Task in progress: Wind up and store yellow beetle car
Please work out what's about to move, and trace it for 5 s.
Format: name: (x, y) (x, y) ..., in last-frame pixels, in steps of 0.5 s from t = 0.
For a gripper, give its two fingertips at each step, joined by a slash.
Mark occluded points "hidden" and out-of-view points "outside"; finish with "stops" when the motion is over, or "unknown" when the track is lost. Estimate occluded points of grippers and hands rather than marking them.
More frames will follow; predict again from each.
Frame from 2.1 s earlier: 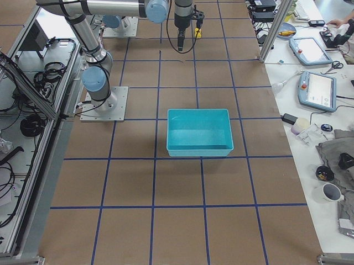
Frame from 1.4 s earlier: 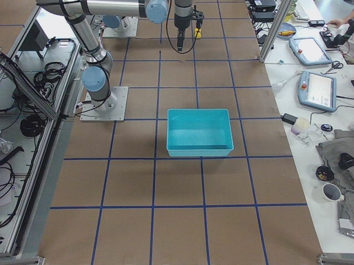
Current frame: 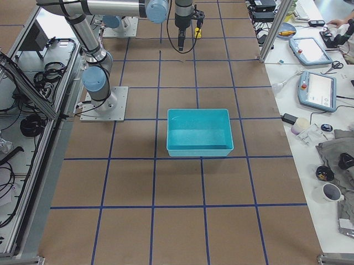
robot's left gripper: outside outside/(190, 0) outside/(190, 1) (194, 2)/(188, 8) (197, 20)/(187, 23) (203, 31)/(192, 31) (206, 31)/(195, 30) (205, 31)/(195, 30) (203, 32)/(193, 31) (201, 33)/(196, 32) (202, 32)/(196, 32)

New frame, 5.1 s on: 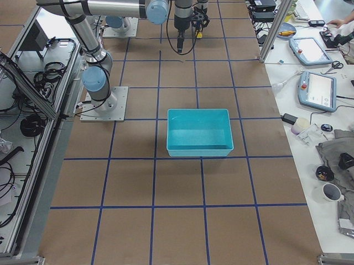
robot's left gripper: (202, 32)/(196, 32) (202, 33)/(196, 33) (202, 33)/(196, 33) (201, 31)/(196, 31) (201, 30)/(196, 30) (201, 29)/(196, 29) (201, 27)/(196, 27) stops
robot's right gripper: (181, 42)/(180, 53) (181, 41)/(179, 52) (181, 42)/(179, 53) (182, 41)/(180, 52) (182, 43)/(180, 54) (182, 44)/(180, 55) (184, 43)/(182, 54) (185, 43)/(183, 54) (185, 44)/(184, 54) (186, 47)/(184, 58) (185, 48)/(183, 58)

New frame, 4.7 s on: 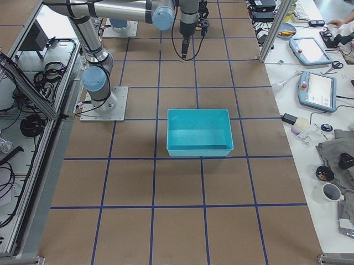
yellow beetle toy car: (198, 26) (198, 30) (199, 33) (201, 52) (203, 76) (206, 100) (207, 107) stops
robot's left gripper: (201, 25)/(196, 25) (201, 25)/(196, 25) (204, 23)/(193, 23) (204, 23)/(193, 23) (204, 23)/(193, 23) (205, 21)/(194, 23) (205, 16)/(196, 21) (197, 5)/(191, 11) outside outside outside
robot's right gripper: (186, 48)/(184, 58) (186, 47)/(184, 57) (187, 48)/(185, 58) (187, 50)/(185, 61) (186, 51)/(185, 62) (184, 54)/(182, 65) (186, 56)/(185, 67) (186, 62)/(193, 71) (192, 71)/(206, 75) (196, 89)/(211, 89) (201, 100)/(216, 97)

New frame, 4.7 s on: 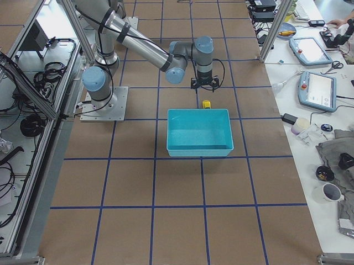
yellow beetle toy car: (207, 108) (207, 108) (207, 108) (208, 107) (211, 105) (212, 105) (209, 109) (206, 112) (202, 121) (199, 130) (198, 133)
robot's right gripper: (197, 93)/(213, 92) (202, 102)/(217, 99) (202, 105)/(216, 103) (201, 107)/(214, 106) (205, 108)/(213, 108) (209, 100)/(217, 99) (209, 90)/(217, 90) (201, 108)/(209, 108) (199, 122)/(207, 122) (194, 128)/(202, 129) (193, 130)/(201, 131)

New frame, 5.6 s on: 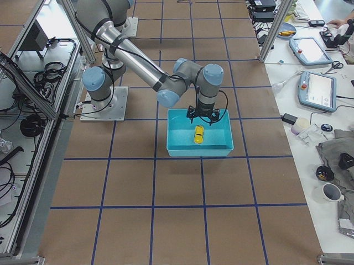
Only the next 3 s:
robot's right gripper: (192, 123)/(209, 125) (188, 97)/(202, 106) (194, 71)/(199, 84) (193, 53)/(190, 64) (189, 46)/(186, 57) stops

